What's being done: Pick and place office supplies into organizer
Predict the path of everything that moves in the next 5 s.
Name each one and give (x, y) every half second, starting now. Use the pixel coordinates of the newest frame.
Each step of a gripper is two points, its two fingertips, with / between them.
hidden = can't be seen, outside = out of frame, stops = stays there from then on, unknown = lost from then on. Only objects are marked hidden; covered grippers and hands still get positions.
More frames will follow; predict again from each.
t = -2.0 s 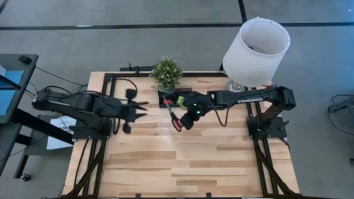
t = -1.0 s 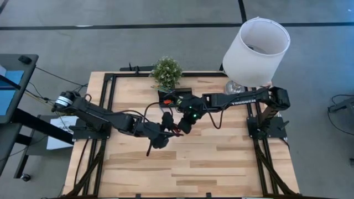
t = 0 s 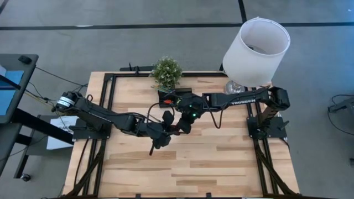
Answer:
red-handled screwdriver: (170, 126) (163, 124) (150, 119) (140, 108) (147, 93) (167, 86) (175, 83) (175, 85) (174, 87) (173, 89) (173, 89)
robot's left gripper: (178, 129)/(177, 129) (175, 127)/(175, 128) (156, 116)/(156, 117) (143, 105)/(144, 106) (148, 90)/(149, 91) (178, 80)/(178, 81) (180, 78)/(180, 78) (181, 82)/(181, 83) (182, 82)/(182, 85) (186, 74)/(187, 80) (167, 75)/(167, 82)
robot's right gripper: (175, 129)/(176, 128) (175, 124)/(176, 121) (184, 132)/(186, 127) (180, 152)/(182, 147) (177, 145)/(178, 140) (177, 144)/(179, 140) (184, 146)/(186, 142) stops

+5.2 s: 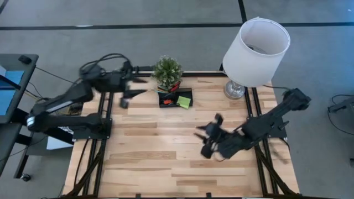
robot's left gripper: (149, 80)/(149, 88) (111, 97)/(111, 104) (129, 103)/(129, 109) (133, 107)/(131, 113) (136, 109)/(135, 115) (139, 105)/(140, 110) stops
robot's right gripper: (193, 135)/(195, 130) (205, 114)/(207, 109) (207, 111)/(208, 107) (215, 116)/(215, 112) (218, 117)/(218, 112) (216, 120)/(216, 117) stops

